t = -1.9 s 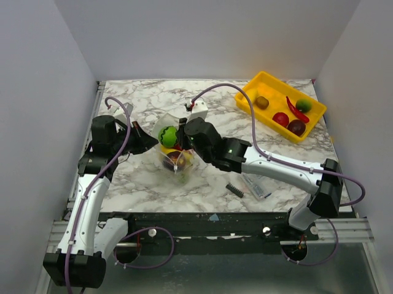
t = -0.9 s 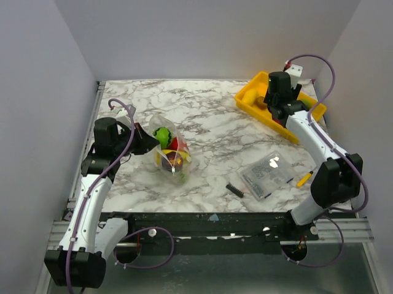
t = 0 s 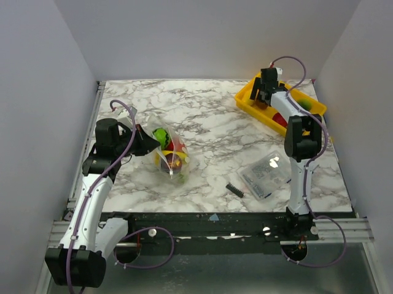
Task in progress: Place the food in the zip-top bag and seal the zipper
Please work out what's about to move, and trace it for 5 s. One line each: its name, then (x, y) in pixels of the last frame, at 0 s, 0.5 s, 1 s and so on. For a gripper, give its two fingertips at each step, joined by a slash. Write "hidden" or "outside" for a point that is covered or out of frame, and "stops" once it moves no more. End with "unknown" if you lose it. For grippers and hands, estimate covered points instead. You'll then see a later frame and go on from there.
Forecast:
clear zip-top bag: (170, 149) (170, 149) (170, 149) (170, 149) (171, 150) (171, 150) (169, 149) (168, 148) (163, 161) (159, 145) (159, 155)
brown kiwi: (262, 102) hidden (265, 91) (200, 126) (162, 132) (173, 142) (173, 144) (173, 143) (165, 146) (164, 130) (156, 142)
green toy watermelon: (160, 138) (160, 138) (160, 138) (160, 138) (161, 138) (162, 136) (162, 137) (161, 138) (150, 152) (149, 138) (144, 152)
yellow banana: (170, 157) (170, 157) (170, 157) (170, 157) (171, 157) (171, 157) (166, 157) (165, 159) (157, 173) (155, 161) (160, 163)
dark purple fruit: (171, 163) (171, 163) (171, 163) (171, 163) (173, 162) (173, 162) (173, 159) (173, 162) (171, 165) (166, 155) (170, 159)
robot's left gripper: (159, 143)/(159, 143) (160, 143)/(160, 143) (160, 143)/(160, 143) (160, 143)/(160, 143) (159, 143)/(159, 143) (159, 142)/(159, 142) (161, 143)/(161, 143) (160, 145)/(160, 145) (152, 153)/(152, 153) (147, 145)/(147, 145) (142, 155)/(151, 153)
robot's right gripper: (256, 96)/(272, 101) (260, 103)/(268, 105) (262, 95)/(271, 98) (196, 130)/(205, 128) (161, 139)/(169, 132) (162, 140)/(180, 129) (171, 176)/(186, 165) (184, 161)/(184, 161) (182, 153)/(182, 152) (177, 141)/(177, 141) (184, 148)/(185, 148)

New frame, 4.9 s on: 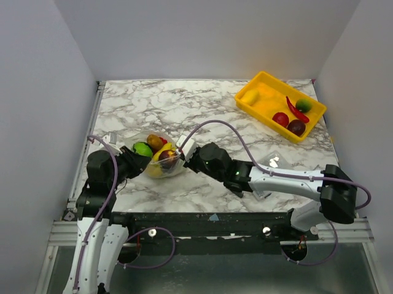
clear zip-top bag: (156, 155) (168, 155) (171, 160) (172, 163) (172, 164) (172, 165) (172, 166) stops
brown kiwi: (155, 142) (160, 145) (167, 147) (171, 149) hidden hidden hidden hidden hidden hidden hidden
green toy watermelon: (142, 151) (147, 154) (151, 155) (153, 157) (153, 159) (153, 161) (154, 162) (155, 163) (155, 164) (155, 166) (154, 167)
yellow banana: (159, 162) (165, 167) (169, 170) (171, 172) (170, 172) (170, 172) (171, 173) (172, 175) stops
dark purple fruit: (168, 159) (176, 158) (179, 162) (181, 165) (180, 164) (180, 164) (182, 164) (183, 165) stops
robot's left gripper: (148, 159)/(150, 158) (150, 139)/(165, 148) (180, 130)/(185, 155) (187, 137)/(190, 158) (186, 148)/(187, 153) (186, 152)/(186, 152) (188, 154)/(188, 154) (187, 154)/(187, 154) (187, 153)/(188, 155) (184, 149)/(188, 160) (185, 157)/(185, 157)
robot's right gripper: (183, 153)/(183, 153) (183, 145)/(183, 144) (186, 150)/(186, 150) (188, 155)/(188, 155) (187, 155)/(188, 155) (189, 166)/(192, 151) (191, 153)/(192, 149) (189, 155)/(189, 155) (190, 157)/(190, 157) (190, 161)/(190, 161) (188, 158)/(189, 151)

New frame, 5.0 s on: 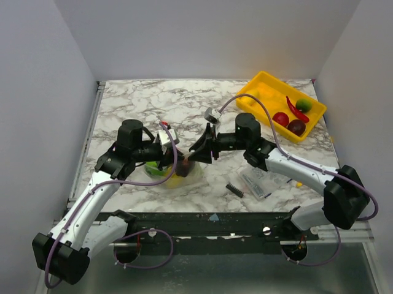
robot's right gripper: (188, 158)/(189, 151) (190, 149)/(191, 146) (194, 157)/(194, 154) (192, 155)/(192, 153) (191, 156)/(191, 156) (184, 160)/(184, 160) (190, 153)/(191, 152) (188, 151)/(188, 151) (188, 155)/(188, 154) (182, 156)/(182, 154) (192, 161)/(196, 154)

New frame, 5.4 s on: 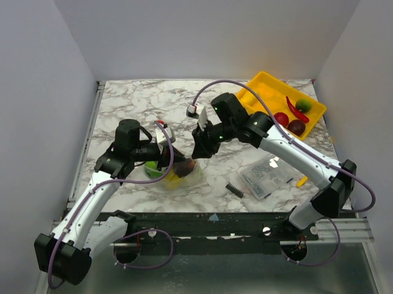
clear zip-top bag: (173, 170) (173, 170) (176, 171) (174, 169) (173, 168) (173, 169) (173, 170) (176, 176) stops
brown kiwi: hidden hidden hidden hidden hidden hidden (169, 165) (174, 169) (175, 170) (176, 170) (176, 166)
green toy watermelon: (154, 168) (154, 168) (157, 164) (157, 169) (157, 174) (160, 178) (163, 182) (165, 185) (166, 185) (166, 185) (166, 180)
yellow banana: (174, 177) (174, 177) (174, 178) (176, 176) (178, 174) (179, 176) (181, 179) (184, 186) (185, 187) (185, 186) (185, 183)
dark purple fruit: (184, 167) (184, 168) (182, 166) (182, 163) (182, 160) (184, 160) (186, 160) (192, 166) (194, 168) (194, 168) (193, 164)
robot's left gripper: (186, 158)/(186, 158) (186, 157)/(186, 159) (190, 152)/(191, 159) (191, 155)/(191, 156) (185, 148)/(185, 149) (183, 150)/(183, 151) (176, 156)/(177, 157) (182, 160)/(182, 160) (183, 161)/(183, 162) (183, 162)/(183, 162) (181, 159)/(182, 160)
robot's right gripper: (192, 157)/(194, 153) (190, 159)/(190, 159) (190, 158)/(190, 158) (189, 157)/(189, 157) (189, 146)/(189, 146) (202, 139)/(202, 139) (225, 132)/(225, 132) (198, 145)/(203, 131) (188, 161)/(188, 151) (183, 163)/(183, 160) (183, 157)/(183, 157)

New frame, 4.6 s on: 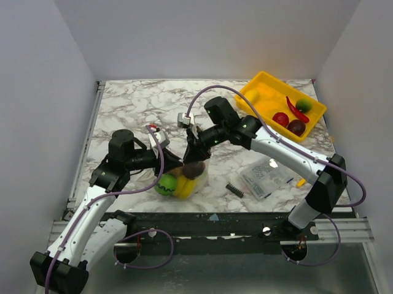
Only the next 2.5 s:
clear zip-top bag: (178, 178) (179, 175) (185, 168) (189, 161) (188, 152) (187, 143)
brown kiwi: (176, 170) (176, 165) (184, 159) (189, 153) (188, 140) (194, 130)
green toy watermelon: (166, 185) (166, 179) (174, 173) (180, 166) (177, 150) (180, 131)
yellow banana: (185, 186) (185, 182) (193, 176) (197, 169) (195, 159) (191, 146)
dark purple fruit: (193, 168) (193, 163) (199, 155) (205, 149) (204, 141) (206, 135)
robot's left gripper: (183, 162)/(183, 163) (180, 157)/(180, 157) (177, 154)/(177, 155) (168, 158)/(168, 159) (149, 154)/(164, 162) (124, 150)/(146, 159)
robot's right gripper: (183, 162)/(183, 161) (184, 153)/(184, 153) (199, 141)/(199, 141) (210, 133)/(210, 133) (211, 130)/(211, 130) (206, 122)/(210, 120)

